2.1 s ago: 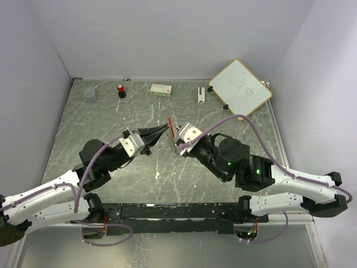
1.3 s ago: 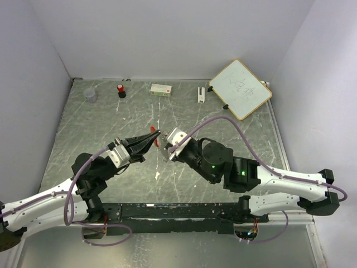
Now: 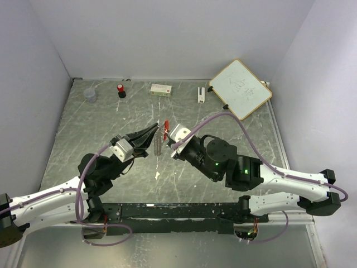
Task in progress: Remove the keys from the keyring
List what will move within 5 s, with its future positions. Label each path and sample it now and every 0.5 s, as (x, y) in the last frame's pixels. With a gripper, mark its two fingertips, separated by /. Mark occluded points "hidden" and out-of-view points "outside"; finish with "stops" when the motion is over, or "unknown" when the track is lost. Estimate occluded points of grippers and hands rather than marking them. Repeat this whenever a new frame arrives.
metal keyring holder with red handle: (161, 137) (162, 135) (159, 140) (151, 146) (149, 140) (149, 142) (149, 140) (151, 138) (152, 138) (152, 140) (155, 137)
small key with yellow head: (167, 133) (167, 131) (166, 132) (160, 138) (155, 137) (154, 136) (155, 135) (156, 133) (156, 131) (156, 128) (158, 123)
robot's left gripper: (157, 123)/(157, 123) (157, 122)/(157, 122) (155, 124)/(155, 124) (149, 129)/(149, 129) (146, 125)/(146, 125) (145, 124)/(145, 124) (145, 124)/(145, 124) (146, 124)/(146, 124) (147, 124)/(147, 124) (147, 125)/(147, 125) (154, 126)/(154, 126)
robot's right gripper: (166, 132)/(167, 131) (166, 130)/(167, 129) (166, 130)/(166, 129) (159, 137)/(160, 136) (153, 137)/(154, 136) (152, 136)/(153, 135) (152, 135)/(153, 134) (153, 134)/(154, 133) (155, 131)/(156, 130) (155, 126)/(156, 125) (156, 121)/(157, 120)

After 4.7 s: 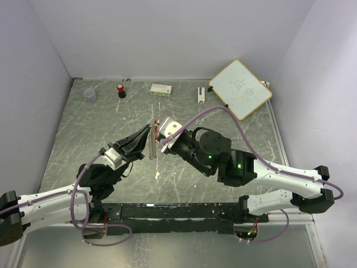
metal keyring holder with red handle: (153, 140) (156, 134) (159, 136) (166, 136) (166, 136) (166, 136) (169, 137) (168, 136) stops
small key with yellow head: (157, 125) (158, 121) (162, 117) (166, 114) (165, 115) (163, 117) (162, 118) stops
robot's left gripper: (150, 125)/(150, 125) (157, 126)/(157, 126) (161, 129)/(161, 129) (140, 125)/(141, 126) (145, 120)/(149, 124) (147, 113)/(152, 119) (158, 116)/(164, 123) (159, 117)/(163, 122) (160, 119)/(163, 122) (160, 119)/(163, 123) (160, 121)/(162, 124)
robot's right gripper: (156, 124)/(157, 123) (157, 120)/(157, 119) (158, 114)/(159, 112) (166, 111)/(167, 110) (163, 114)/(164, 113) (161, 116)/(162, 115) (160, 117)/(161, 116) stops

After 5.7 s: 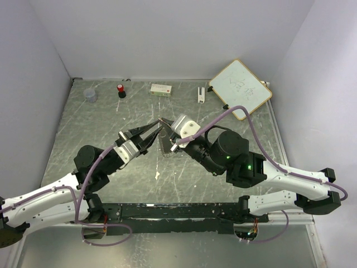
metal keyring holder with red handle: (166, 141) (157, 141) (162, 143) (163, 144) (161, 142) (160, 140) (158, 141) (156, 143) (157, 145) (153, 146) (150, 147)
small key with yellow head: (162, 120) (161, 121) (161, 122) (160, 122) (160, 124) (166, 124) (168, 125) (167, 126) (163, 129) (157, 133) (154, 134)
robot's left gripper: (161, 121)/(164, 124) (156, 120)/(159, 124) (158, 120)/(161, 124) (158, 121)/(161, 124) (161, 123)/(163, 126) (158, 124)/(158, 124) (159, 125)/(159, 125) (156, 130)/(156, 130) (154, 131)/(154, 131) (151, 132)/(151, 132) (145, 132)/(145, 132)
robot's right gripper: (159, 119)/(160, 118) (160, 120)/(160, 119) (159, 121)/(160, 120) (158, 121)/(159, 120) (156, 123)/(157, 122) (164, 122)/(165, 121) (167, 123)/(168, 122) (166, 124)/(167, 123) (161, 127)/(162, 126) (155, 133)/(156, 131) (154, 138)/(157, 134)

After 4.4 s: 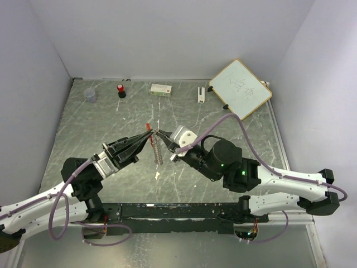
metal keyring holder with red handle: (155, 145) (149, 147) (153, 147) (155, 148) (151, 150) (154, 151) (153, 151) (152, 151) (151, 151) (146, 152) (147, 152)
small key with yellow head: (158, 132) (153, 134) (154, 135) (156, 136) (154, 139) (153, 138) (151, 137) (150, 137) stops
robot's left gripper: (152, 131)/(152, 131) (148, 132)/(148, 132) (144, 132)/(144, 132) (152, 135)/(152, 135) (148, 136)/(148, 136) (149, 139)/(149, 139) (147, 140)/(147, 140) stops
robot's right gripper: (157, 131)/(158, 130) (152, 138)/(155, 134) (162, 132)/(163, 130) (158, 133)/(159, 132) (156, 138)/(157, 135) (153, 138)/(154, 136) (151, 138)/(152, 137) (150, 138)/(151, 137) (149, 139)/(150, 136) (147, 142)/(148, 139) (147, 143)/(148, 140)

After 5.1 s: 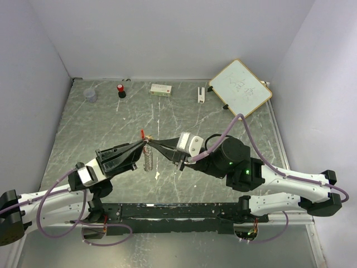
metal keyring holder with red handle: (147, 152) (140, 153) (144, 152) (149, 154) (147, 157) (149, 157) (147, 157) (147, 159) (146, 156) (155, 160) (153, 159)
small key with yellow head: (148, 138) (148, 137) (150, 136) (151, 139) (151, 143) (151, 145) (150, 146) (149, 145) (148, 145) (151, 142) (156, 140)
robot's left gripper: (146, 141)/(146, 141) (147, 140)/(147, 140) (148, 139)/(148, 139) (142, 140)/(142, 140) (142, 144)/(142, 144) (146, 145)/(146, 145) (145, 146)/(145, 146) (145, 146)/(145, 146) (143, 147)/(143, 147) (146, 143)/(146, 144) (119, 135)/(129, 150)
robot's right gripper: (147, 143)/(147, 141) (146, 143)/(146, 142) (147, 141)/(148, 139) (157, 141)/(159, 137) (154, 145)/(157, 139) (151, 147)/(154, 141) (148, 150)/(150, 143) (145, 148)/(146, 145) (148, 146)/(148, 144) (153, 143)/(153, 141) (156, 141)/(157, 139)

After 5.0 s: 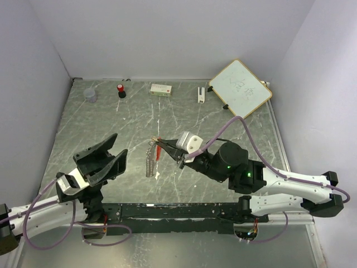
metal keyring holder with red handle: (152, 159) (150, 152) (156, 153) (153, 150) (154, 152) (155, 152) (154, 152) (153, 152) (153, 151) (150, 153) (142, 153)
small key with yellow head: (156, 140) (155, 137) (156, 136) (157, 136) (157, 136) (156, 136) (156, 137) (156, 137) (156, 138) (154, 139) (148, 141)
robot's left gripper: (117, 135)/(127, 149) (139, 116)/(147, 127) (139, 125)/(146, 136) (151, 132)/(156, 142) (145, 134)/(149, 141) (148, 133)/(152, 140) (150, 132)/(153, 138) (152, 133)/(154, 137) (151, 133)/(151, 133) (146, 135)/(146, 135) (138, 137)/(138, 137)

